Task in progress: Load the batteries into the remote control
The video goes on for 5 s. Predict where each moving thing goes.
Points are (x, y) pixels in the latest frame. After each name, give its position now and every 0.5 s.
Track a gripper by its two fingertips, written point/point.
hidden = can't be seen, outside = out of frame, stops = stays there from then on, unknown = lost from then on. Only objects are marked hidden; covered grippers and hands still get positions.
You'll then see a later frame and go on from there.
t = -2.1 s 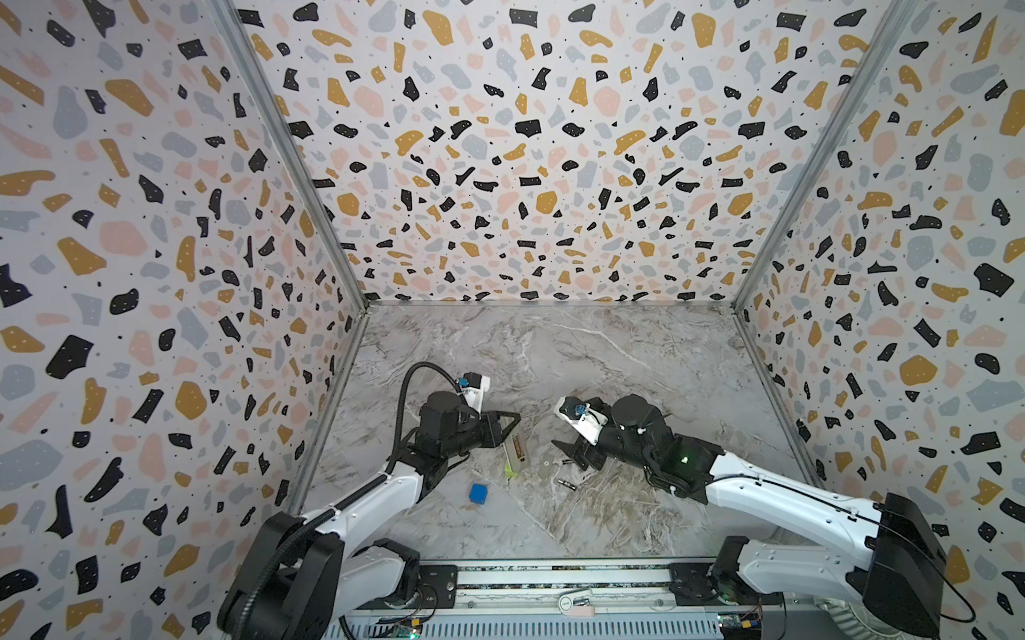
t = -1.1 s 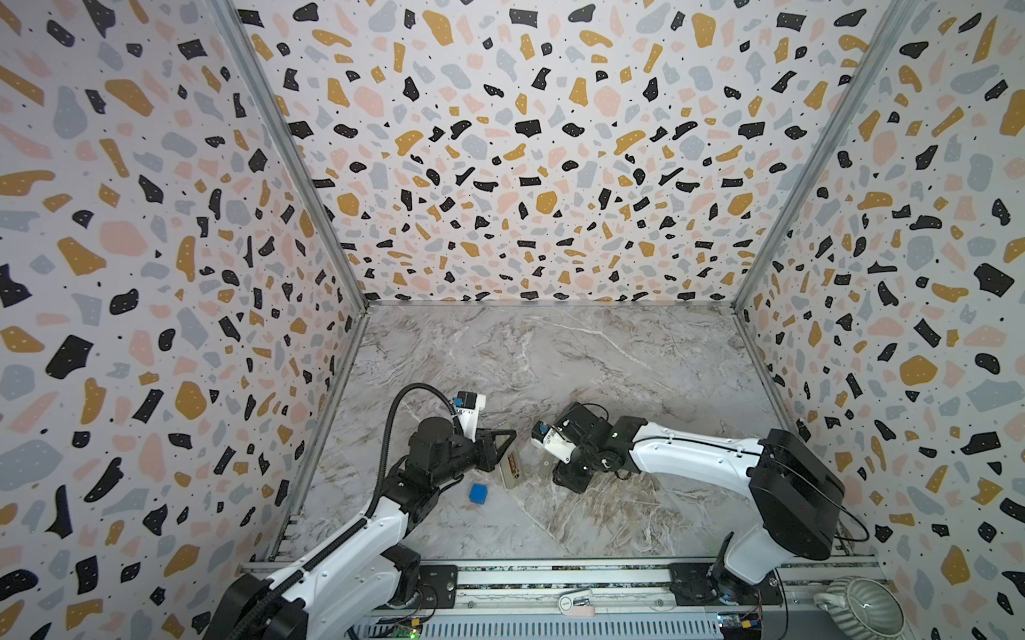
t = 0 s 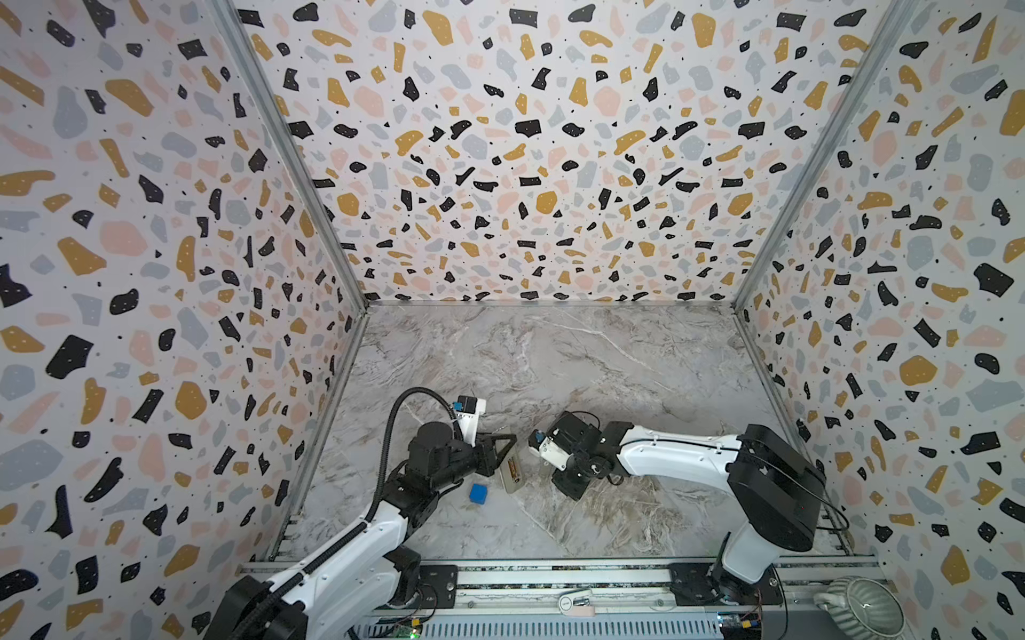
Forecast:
light gray remote control: (509, 469) (509, 469) (509, 468) (512, 465) (518, 461) (524, 461) stops
small black battery: (565, 483) (565, 483) (565, 483) (557, 477) (542, 463) (534, 452) stops
robot's right gripper: (557, 487)/(562, 479) (558, 489)/(563, 482) (560, 486)/(562, 482) (550, 478)/(552, 474) (536, 458)/(539, 453) (527, 453)/(530, 448) stops

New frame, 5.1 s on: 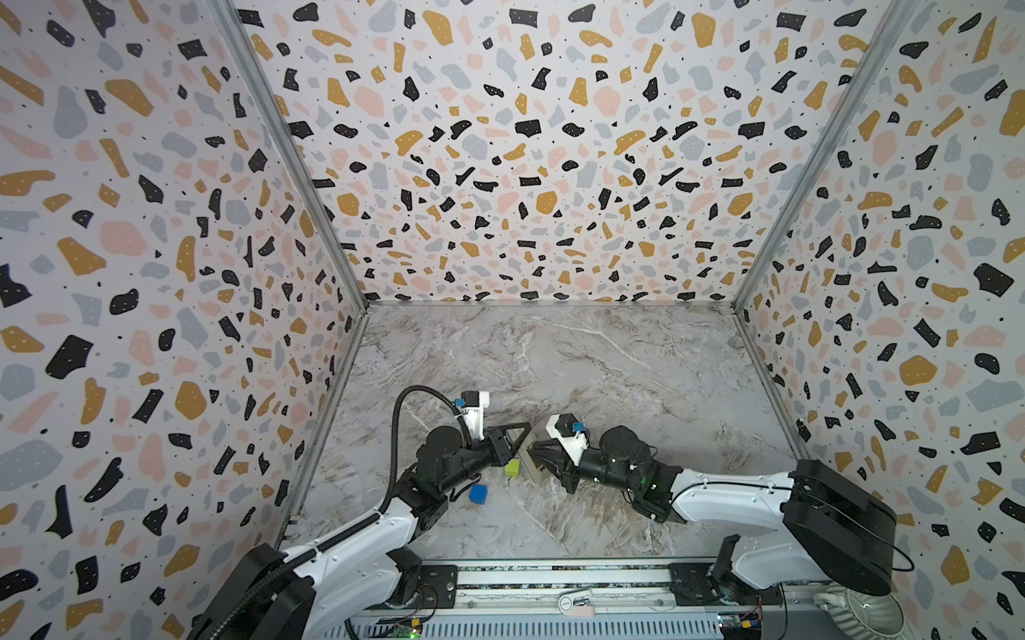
light gray remote control: (527, 454) (528, 454) (528, 454) (531, 458) (533, 465) (533, 474) (533, 482) (533, 490) stops
small black battery: (532, 454) (533, 456) (533, 458) (536, 461) (537, 468) (537, 477) (536, 485) (535, 493) (534, 493) (533, 493) hidden
robot's left gripper: (525, 428)/(530, 427) (526, 428)/(531, 428) (527, 429)/(531, 429) (529, 430)/(534, 430) (532, 437)/(537, 438) (536, 446)/(541, 447) (536, 457)/(541, 459) stops
robot's right gripper: (531, 451)/(536, 444) (534, 453)/(541, 440) (531, 458)/(542, 440) (535, 464)/(548, 439) (544, 465)/(559, 433) (551, 478)/(561, 443) (547, 496)/(550, 469) (544, 498)/(545, 482) (541, 491)/(542, 478) stops

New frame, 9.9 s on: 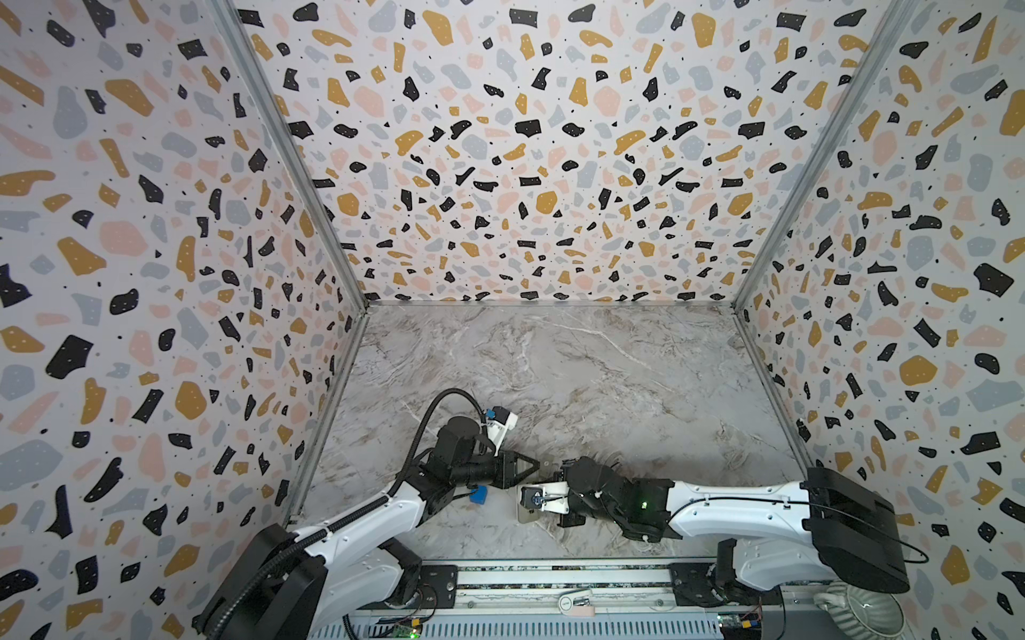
robot's right gripper: (536, 495)/(537, 486) (534, 499)/(534, 490) (532, 500)/(532, 496) (537, 499)/(537, 496) (539, 490)/(540, 489) (536, 494)/(536, 492) (533, 490)/(533, 489) (534, 486)/(535, 482) (559, 463)/(574, 435) (567, 470)/(585, 444) (567, 467)/(579, 448)

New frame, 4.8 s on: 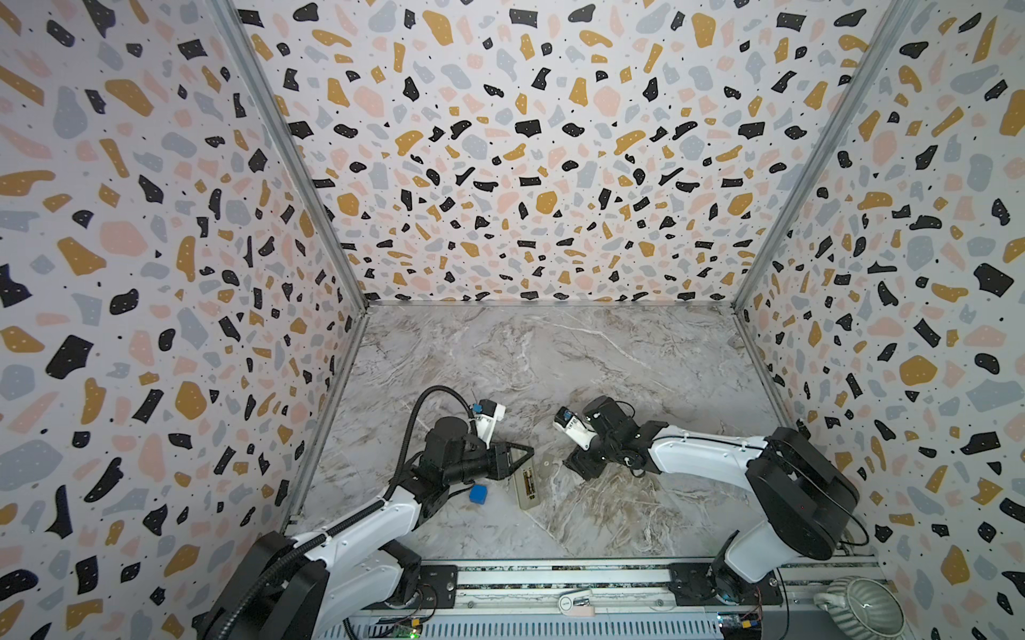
light gray remote control: (525, 482) (525, 480) (525, 480) (520, 474) (518, 460) (517, 454) (517, 454) (518, 454) (522, 454) stops
small black battery: (528, 485) (528, 483) (528, 483) (524, 478) (522, 462) (522, 456) stops
small black battery: (569, 461) (569, 461) (567, 458) (561, 463) (561, 472) (562, 472) (562, 470) (562, 470) (561, 457) (548, 452) (537, 450)
robot's left gripper: (527, 451)/(532, 452) (526, 452)/(531, 452) (526, 451)/(531, 451) (516, 447)/(522, 446) (510, 433)/(515, 432) (508, 428)/(512, 427) (508, 429)/(512, 428) (508, 429)/(512, 428) (512, 428)/(517, 427) stops
robot's right gripper: (565, 465)/(581, 443) (569, 467)/(577, 454) (570, 463)/(573, 459) (565, 468)/(567, 464) (564, 480)/(566, 476) (561, 486)/(570, 472) (568, 482)/(573, 473) (570, 479)/(572, 476) (568, 466)/(570, 462) (554, 454)/(557, 450) (545, 461)/(547, 456)

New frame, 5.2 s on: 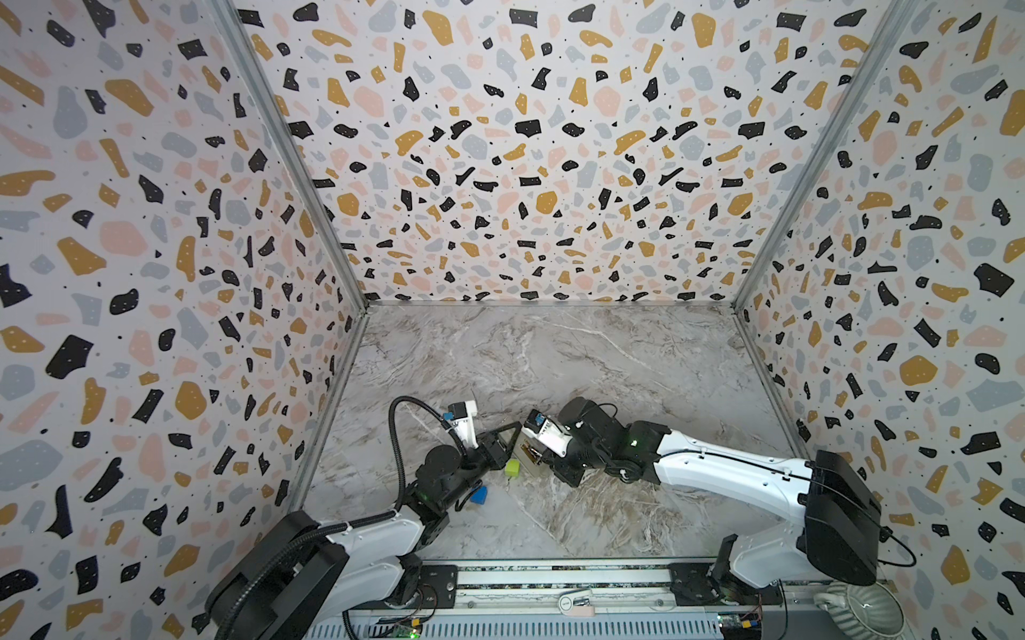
light gray remote control: (527, 451) (527, 451) (527, 453) (531, 458) (533, 462) (541, 467) (549, 474) (554, 490) (554, 498) stops
small black battery: (530, 454) (530, 454) (530, 456) hidden hidden hidden hidden (557, 494) (557, 502) stops
small black battery: (535, 450) (533, 451) (533, 451) hidden hidden hidden hidden (561, 494) (561, 502) stops
robot's left gripper: (515, 426)/(519, 425) (517, 429)/(521, 427) (519, 431)/(523, 429) (525, 437)/(529, 435) (529, 441)/(533, 439) (539, 440)/(542, 438) (551, 448)/(554, 447) (557, 466)/(561, 466) (560, 478)/(563, 477) stops
robot's right gripper: (543, 461)/(545, 456) (540, 464)/(542, 460) (540, 465)/(542, 461) (543, 466)/(546, 462) (539, 465)/(544, 456) (535, 462)/(545, 442) (547, 509)/(551, 481) (561, 534)/(561, 508) (570, 537)/(568, 518) (563, 536)/(562, 521) (562, 530)/(561, 519)

